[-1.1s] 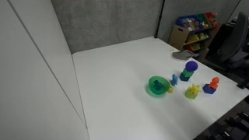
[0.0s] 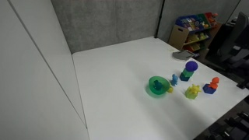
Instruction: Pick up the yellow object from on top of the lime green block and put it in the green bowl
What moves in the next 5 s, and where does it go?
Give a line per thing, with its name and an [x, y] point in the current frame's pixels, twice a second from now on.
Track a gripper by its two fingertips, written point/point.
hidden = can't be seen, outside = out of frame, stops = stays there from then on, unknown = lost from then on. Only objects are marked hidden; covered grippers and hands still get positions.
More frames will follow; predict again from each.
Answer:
yellow knobbly toy: [195, 89] [195, 89] [195, 89] [195, 89] [195, 89] [195, 89] [195, 89] [195, 89] [192, 86] [184, 82] [175, 78]
gripper: [243, 49]/[233, 55] [227, 59]/[216, 65] [216, 70]/[204, 75] [209, 76]/[197, 81] [208, 82]/[195, 85] [207, 84]/[194, 88] [203, 88]/[192, 91] [199, 89]/[195, 91] [196, 87]/[193, 88] [192, 79]/[188, 80] [179, 77]/[176, 78]

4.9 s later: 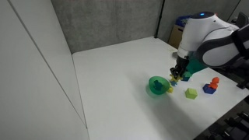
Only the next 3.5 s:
yellow knobbly toy: [176, 78] [168, 77] [157, 87] stops
gripper: [180, 77]/[177, 78] [173, 76]/[170, 77] [177, 73]/[166, 77] [180, 71]/[167, 75] [189, 65]/[176, 68] [205, 52]/[192, 55] [227, 30]/[213, 32] [236, 22]/[222, 23]

